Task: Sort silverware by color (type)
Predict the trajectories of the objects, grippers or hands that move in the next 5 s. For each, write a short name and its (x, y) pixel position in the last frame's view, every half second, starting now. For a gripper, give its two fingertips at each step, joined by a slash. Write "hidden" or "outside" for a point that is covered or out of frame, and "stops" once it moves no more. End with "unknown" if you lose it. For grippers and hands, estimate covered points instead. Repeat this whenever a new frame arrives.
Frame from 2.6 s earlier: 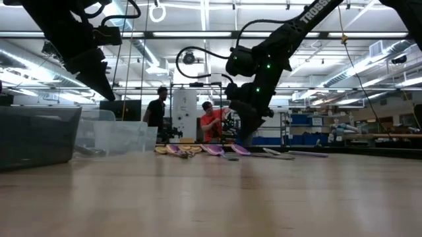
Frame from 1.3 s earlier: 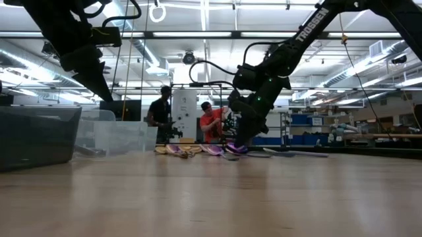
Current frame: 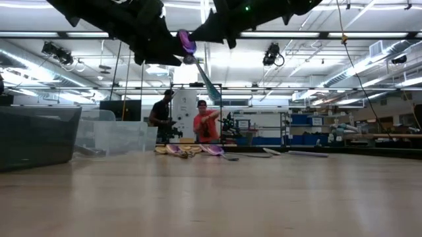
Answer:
iridescent purple metal spoon: (198, 66) (188, 47) (175, 54) (162, 62) (146, 71) (139, 99) hidden hidden hidden hidden hidden
robot's left gripper: (180, 63)/(186, 54) (186, 54)/(189, 46) (188, 48)/(189, 47) (167, 63)/(168, 62) (145, 75)/(145, 75) (135, 108)/(136, 108) (131, 127)/(131, 127) (124, 129)/(124, 129) (122, 128)/(125, 127) (148, 99)/(150, 98) (160, 78)/(162, 76)
robot's right gripper: (190, 38)/(190, 38) (185, 18)/(185, 18) (183, 14)/(184, 14) (198, 39)/(202, 42) (208, 64)/(212, 67) (208, 68)/(212, 70) (207, 67)/(211, 70) (206, 66)/(211, 69) (207, 66)/(211, 69) (230, 96)/(235, 96) (234, 120)/(240, 120)

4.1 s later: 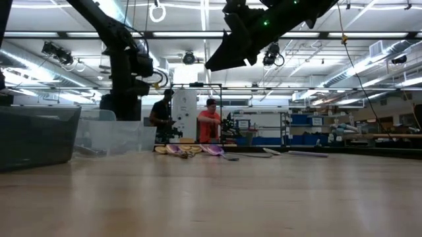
iridescent purple metal spoon: (221, 153) (221, 153) (221, 153) (221, 153) (223, 154) (219, 117) (215, 79) (216, 54) (217, 43) (209, 42) (197, 44)
robot's left gripper: (125, 122)/(128, 122) (151, 94)/(154, 94) (162, 76)/(163, 74) (154, 85)/(155, 84) (144, 90)/(145, 89) (135, 93)/(135, 92) (162, 75)/(163, 74) (185, 42)/(190, 34) (190, 33)/(196, 22) (195, 28)/(200, 19) (195, 28)/(196, 28)
robot's right gripper: (207, 67)/(211, 70) (232, 100)/(238, 100) (229, 130)/(236, 130) (216, 147)/(224, 147) (219, 160)/(224, 159) (225, 138)/(226, 138) (212, 81)/(213, 82) (213, 52)/(214, 52) (215, 40)/(217, 40) (213, 38)/(214, 38) (206, 34)/(209, 35)

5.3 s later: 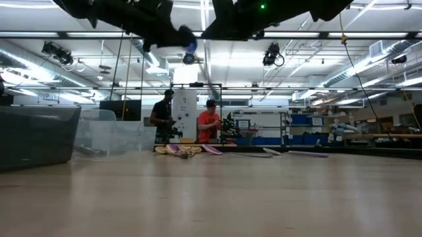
iridescent purple metal spoon: (189, 46) (156, 80) (135, 94) (131, 109) hidden hidden hidden hidden hidden hidden hidden
light wooden spoon: (193, 151) (193, 151) (193, 151) (193, 151) (193, 151) (193, 151) (193, 151) (194, 152) (199, 152) (203, 153) (203, 153)
robot's left gripper: (188, 44)/(188, 44) (158, 58)/(158, 58) (136, 86)/(137, 86) (132, 107)/(132, 108) (130, 107)/(132, 108) (147, 94)/(151, 94) (159, 75)/(162, 74) (156, 67)/(158, 64) (154, 70)/(155, 67) (151, 73)/(153, 70) (151, 73)/(152, 71)
robot's right gripper: (203, 37)/(211, 39) (211, 74)/(219, 76) (212, 76)/(219, 77) (211, 76)/(218, 77) (212, 76)/(219, 78) (212, 82)/(219, 84) (191, 119)/(199, 120) (184, 150)/(193, 149) (194, 156)/(198, 155) (200, 153)/(203, 152) (203, 153)/(204, 153)

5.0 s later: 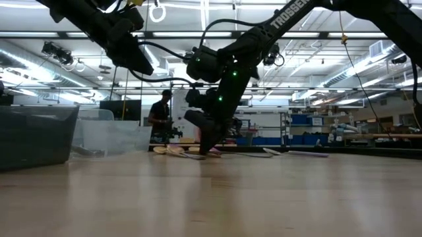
light wooden spoon: (193, 153) (196, 145) (193, 108) (184, 66) (173, 42) (170, 35) (166, 40) (157, 54) (142, 59) (124, 37) (83, 33)
robot's left gripper: (151, 73)/(152, 71) (151, 74)/(152, 71) (153, 75)/(154, 72) (162, 70)/(163, 65) (173, 36)/(172, 29) (172, 31)/(172, 29) (171, 32)/(171, 31) (162, 56)/(162, 55) (148, 59)/(148, 58) (127, 30)/(127, 28) (89, 32)/(89, 30)
robot's right gripper: (203, 153)/(204, 153) (204, 146)/(206, 146) (208, 121)/(208, 121) (186, 66)/(186, 66) (173, 43)/(174, 43) (173, 39)/(174, 39) (175, 40)/(181, 41) (205, 52)/(211, 52) (210, 72)/(216, 70) (200, 70)/(205, 69) (195, 71)/(200, 72)

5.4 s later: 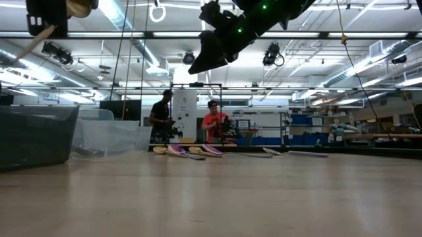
light wooden spoon: (50, 30) (23, 32) (12, 57) (13, 71) (12, 88) (15, 104) hidden hidden hidden hidden hidden
robot's left gripper: (64, 30)/(64, 28) (24, 40)/(25, 38) outside outside outside outside (1, 84)/outside (63, 70)/(59, 62) (73, 73)/(69, 66) (74, 71)/(69, 64) (129, 66)/(128, 67)
robot's right gripper: (190, 72)/(195, 72) (190, 78)/(195, 78) (190, 77)/(194, 77) (189, 76)/(193, 76) (188, 76)/(193, 77) (188, 76)/(192, 77) (189, 87)/(193, 87) (204, 135)/(210, 134) (208, 158)/(213, 155) (215, 158)/(215, 158) (215, 128)/(216, 128)

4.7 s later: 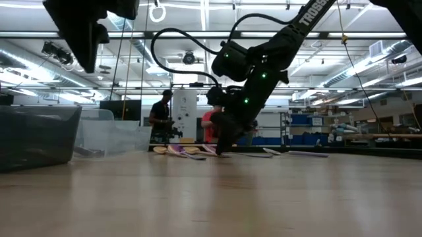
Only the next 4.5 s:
light wooden spoon: (205, 153) (205, 153) (205, 153) (206, 153) (208, 153) (210, 153) (210, 153) (210, 153) (207, 139) (203, 124)
iridescent purple metal spoon: (184, 153) (184, 153) (184, 153) (186, 153) (189, 154) (192, 155) (192, 155) (192, 155) (198, 155) (205, 156)
robot's left gripper: (90, 72)/(86, 67) (142, 59)/(141, 60) (143, 59)/(141, 61) (142, 60)/(138, 62) (139, 62)/(135, 63) (151, 80)/(148, 81) (145, 94)/(142, 95) (144, 77)/(142, 76) (140, 71)/(138, 68) (132, 76)/(130, 74)
robot's right gripper: (218, 154)/(218, 153) (216, 111)/(216, 111) (212, 144)/(214, 143) (225, 161)/(229, 160) (234, 160)/(234, 160) (233, 147)/(233, 147) (204, 140)/(207, 140) (196, 156)/(201, 155) (201, 164)/(202, 164) (201, 124)/(202, 124)

